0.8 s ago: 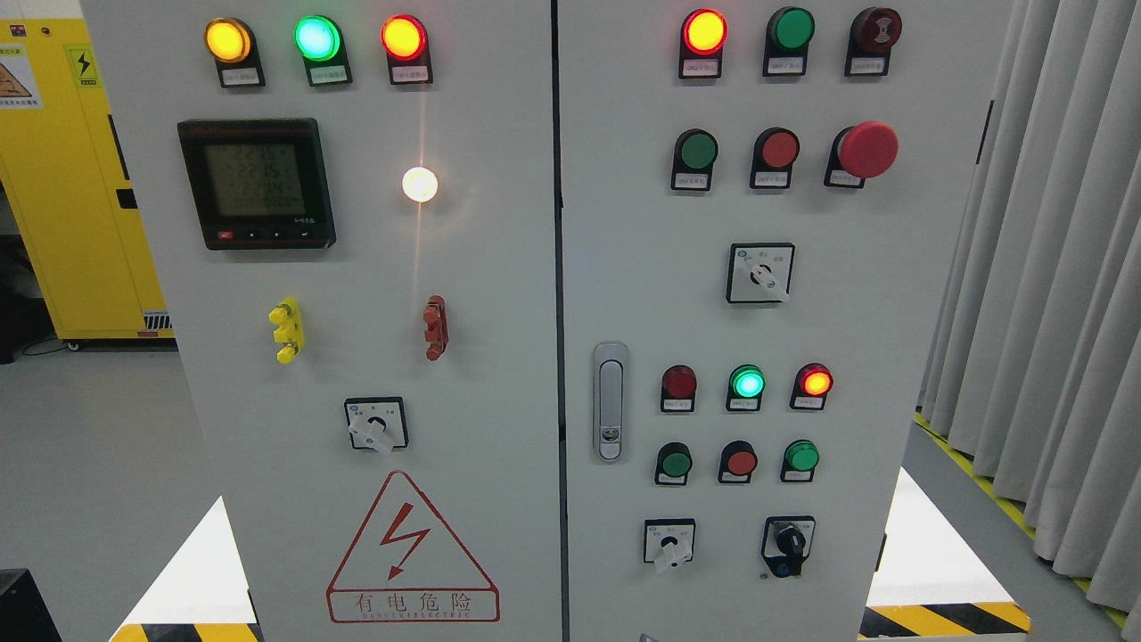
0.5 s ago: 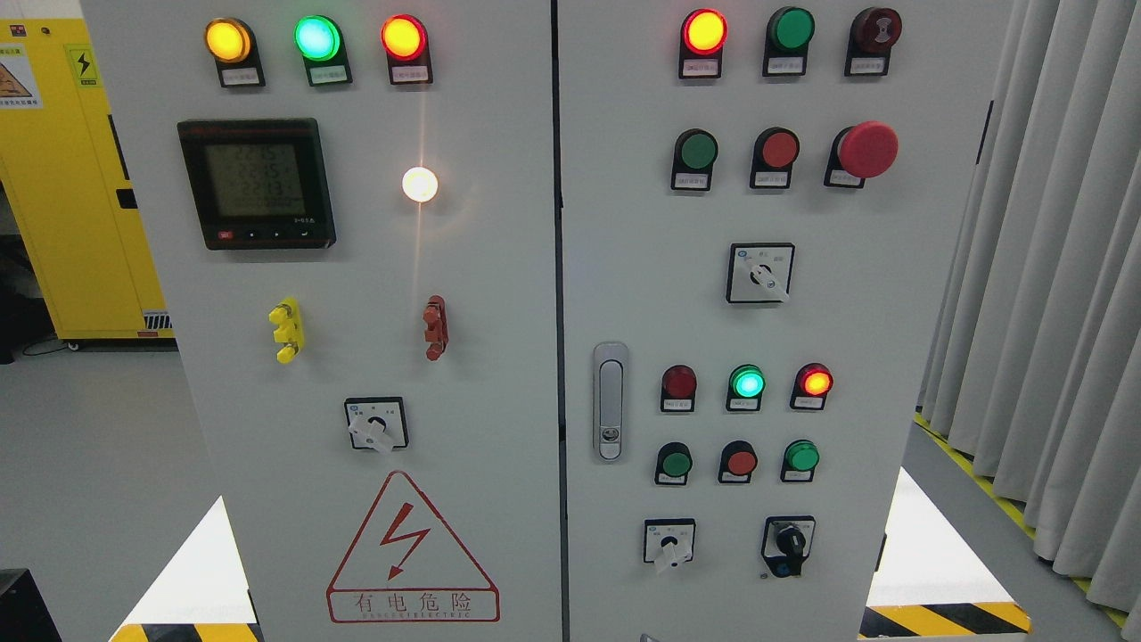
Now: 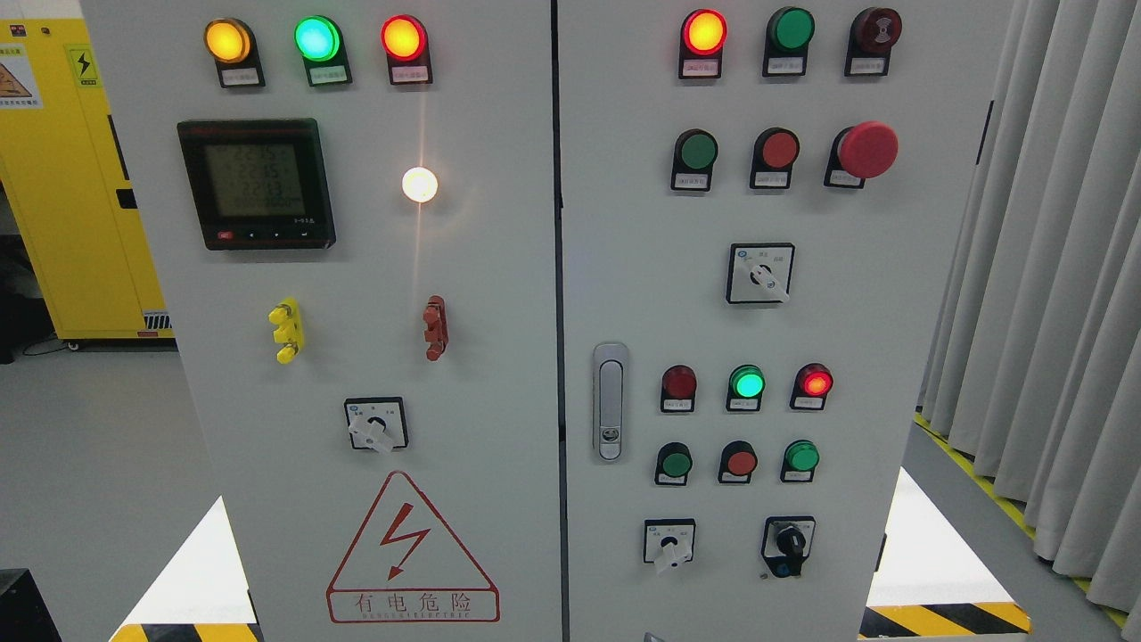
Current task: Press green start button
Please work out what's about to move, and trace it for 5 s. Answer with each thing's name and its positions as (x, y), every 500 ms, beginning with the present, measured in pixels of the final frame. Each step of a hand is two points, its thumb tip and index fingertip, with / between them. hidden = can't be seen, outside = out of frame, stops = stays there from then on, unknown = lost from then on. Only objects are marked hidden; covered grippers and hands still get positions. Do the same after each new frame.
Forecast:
right robot hand: (638, 640)/(644, 633) (638, 640)/(646, 629) (637, 640)/(647, 602) (632, 632)/(652, 566) (642, 616)/(660, 528) (658, 588)/(660, 492) (668, 565)/(665, 473) (676, 558)/(673, 469) (682, 555)/(677, 469) stops

